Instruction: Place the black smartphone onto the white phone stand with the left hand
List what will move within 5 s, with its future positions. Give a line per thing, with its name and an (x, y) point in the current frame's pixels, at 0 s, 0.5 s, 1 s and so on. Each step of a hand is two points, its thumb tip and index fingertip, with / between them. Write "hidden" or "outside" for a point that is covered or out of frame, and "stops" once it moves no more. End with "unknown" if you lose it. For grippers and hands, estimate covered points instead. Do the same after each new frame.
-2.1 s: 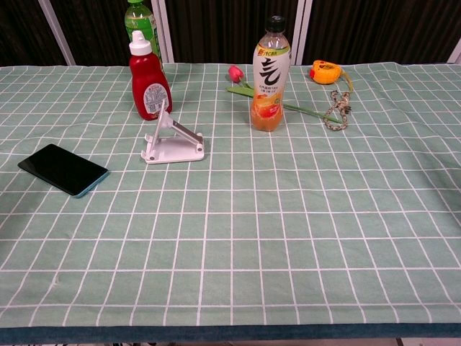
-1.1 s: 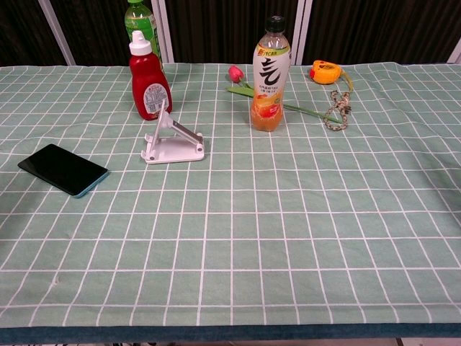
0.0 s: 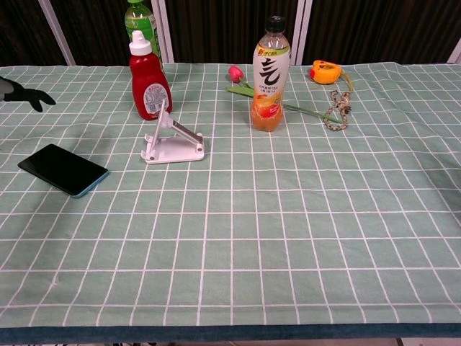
black smartphone: (63, 170) (63, 170) (63, 170) (63, 170) (63, 170) (63, 171) (61, 172) (73, 156) (95, 128) (130, 102) (148, 99)
left robot hand: (0, 153)/(55, 103) (16, 173)/(77, 123) (31, 181)/(87, 138) (37, 184)/(86, 148) (43, 187)/(90, 151) (45, 187)/(86, 156) (43, 188)/(81, 160) (59, 174)/(89, 143) (86, 149)/(104, 115) (128, 123)/(135, 94) (148, 118)/(150, 86)

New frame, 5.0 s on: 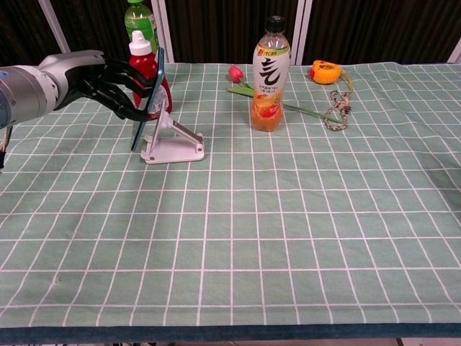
black smartphone: (148, 99) (151, 101) (155, 103) (156, 105) (157, 110) (155, 108) (152, 110) (148, 110) (151, 106) stops
left robot hand: (148, 118)/(150, 86) (151, 118)/(153, 88) (153, 119)/(156, 89) (155, 120)/(157, 91) (155, 125)/(158, 96) (153, 124)/(156, 94) (151, 126)/(154, 96) (145, 126)/(149, 94) (138, 120)/(146, 88) (130, 115)/(138, 76) outside

